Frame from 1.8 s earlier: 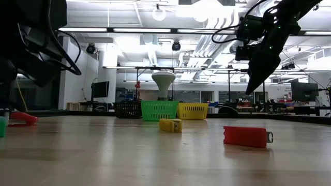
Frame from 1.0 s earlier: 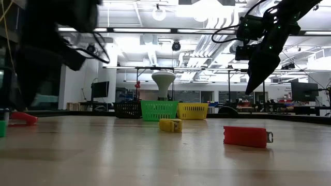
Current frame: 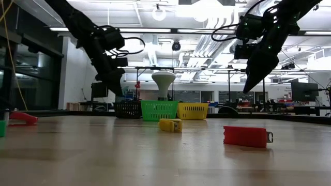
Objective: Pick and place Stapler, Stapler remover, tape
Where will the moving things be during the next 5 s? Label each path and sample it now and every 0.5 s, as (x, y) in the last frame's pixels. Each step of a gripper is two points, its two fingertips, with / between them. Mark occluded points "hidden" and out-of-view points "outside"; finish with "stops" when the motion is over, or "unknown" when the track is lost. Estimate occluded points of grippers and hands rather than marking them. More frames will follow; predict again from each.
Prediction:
small teal stapler: (123, 97) (126, 97) (130, 98) (133, 97) (136, 97) (136, 97) (136, 98) hidden hidden hidden hidden
robot's left gripper: (118, 95)/(120, 95) (127, 91)/(128, 91) (128, 100)/(127, 101) (129, 100)/(128, 101) (135, 99)/(131, 100) (135, 97)/(129, 100) (134, 97)/(128, 100) (135, 96)/(126, 100) (135, 96)/(126, 100) (120, 93)/(112, 95) (101, 92)/(93, 92)

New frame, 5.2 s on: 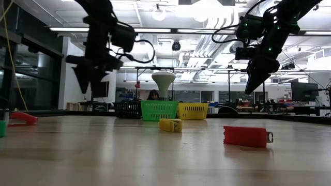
curved red stapler: (23, 119) (23, 119) (23, 119) (23, 119) (23, 119) (23, 119) (23, 119) (22, 119) (51, 110) (86, 99) (122, 88)
robot's left gripper: (92, 91)/(83, 92) (68, 95)/(56, 96) (54, 93)/(40, 94) (36, 93)/(22, 94) (22, 110)/(7, 115) (28, 110)/(15, 115) (24, 120)/(11, 126) (19, 123)/(12, 125) (22, 123)/(17, 124) (64, 105)/(61, 106) (121, 90)/(121, 91)

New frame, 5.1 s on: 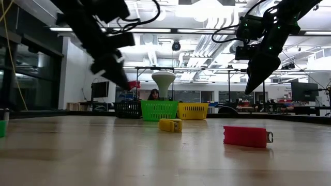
curved red stapler: (129, 86) (146, 89) (151, 92) (153, 91) (164, 117) stops
robot's left gripper: (129, 87)/(129, 89) (145, 92)/(145, 93) (152, 93)/(153, 93) (152, 93)/(153, 93) (153, 90)/(154, 92) (151, 85)/(151, 87) (149, 88)/(147, 91) (146, 90)/(144, 94) (135, 102)/(132, 106) (130, 83)/(127, 86) (115, 67)/(112, 70)
robot's right gripper: (247, 93)/(247, 94) (247, 93)/(246, 94) (247, 93)/(246, 94) (247, 93)/(246, 94) (247, 93)/(246, 94) (247, 91)/(245, 93) (242, 86)/(240, 89) (236, 78)/(232, 82) (205, 88)/(203, 92) (203, 99)/(201, 102) (209, 97)/(207, 98)

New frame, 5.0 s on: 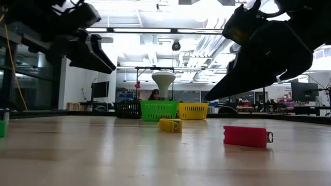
small yellow stapler: (170, 126) (170, 126) (170, 126) (170, 126) (170, 125) (170, 125) (134, 120) (87, 116) (71, 115) stops
robot's left gripper: (115, 67)/(112, 70) (104, 68)/(100, 72) (94, 59)/(88, 62) (88, 52)/(80, 54) (88, 53)/(79, 55) (88, 53)/(79, 56) (88, 54)/(79, 56) (91, 57)/(85, 60) (96, 53)/(98, 56) (96, 68)/(96, 72) (84, 91)/(83, 95)
robot's right gripper: (209, 97)/(207, 98) (198, 91)/(198, 97) (172, 102)/(178, 105) (169, 123)/(179, 121) (170, 133)/(180, 129) (177, 135)/(180, 132) (177, 111)/(178, 111) (172, 90)/(172, 90) (198, 90)/(198, 89) (222, 90)/(223, 89) (232, 98)/(232, 98)

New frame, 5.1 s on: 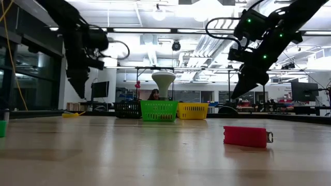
small yellow stapler: (71, 115) (71, 115) (71, 115) (71, 115) (71, 115) (71, 115) (74, 113) (80, 111) (85, 109) (109, 97) (133, 87)
robot's left gripper: (82, 93)/(81, 97) (69, 107)/(68, 110) (66, 107)/(65, 111) (65, 110)/(65, 114) (63, 113)/(63, 116) (63, 113)/(63, 116) (62, 114)/(62, 115) (63, 114)/(63, 115) (75, 109)/(75, 110) (100, 98)/(99, 98) (130, 89)/(129, 90)
robot's right gripper: (232, 98)/(232, 98) (232, 99)/(232, 98) (232, 98)/(232, 97) (231, 97)/(230, 97) (231, 98)/(230, 97) (231, 98)/(230, 97) (231, 98)/(230, 97) (230, 97)/(229, 97) (222, 90)/(221, 90) (219, 88)/(219, 88) (218, 87)/(218, 87)

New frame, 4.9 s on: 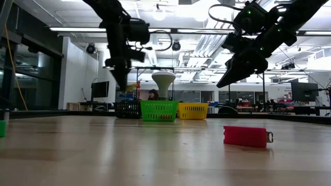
small yellow stapler: (128, 88) (152, 83) (155, 94) (155, 111) (155, 115) stops
red stapler with metal end: (248, 137) (248, 137) (248, 137) (248, 137) (248, 137) (248, 137) (248, 137) (248, 137) (248, 137) (240, 137) (233, 136)
robot's left gripper: (123, 90)/(122, 91) (146, 88)/(146, 88) (148, 99)/(148, 99) (148, 93)/(146, 93) (131, 81)/(128, 83) (110, 79)/(106, 82) (94, 80)/(89, 82) (89, 77)/(81, 78) (87, 77)/(77, 78) stops
robot's right gripper: (218, 87)/(218, 87) (219, 87)/(218, 87) (219, 88)/(219, 88) (221, 89)/(220, 89) (238, 101)/(237, 101) (250, 99)/(244, 101) (259, 79)/(249, 87) (275, 109)/(257, 114) (265, 145)/(255, 141) (243, 147)/(243, 144) (244, 148)/(243, 144)

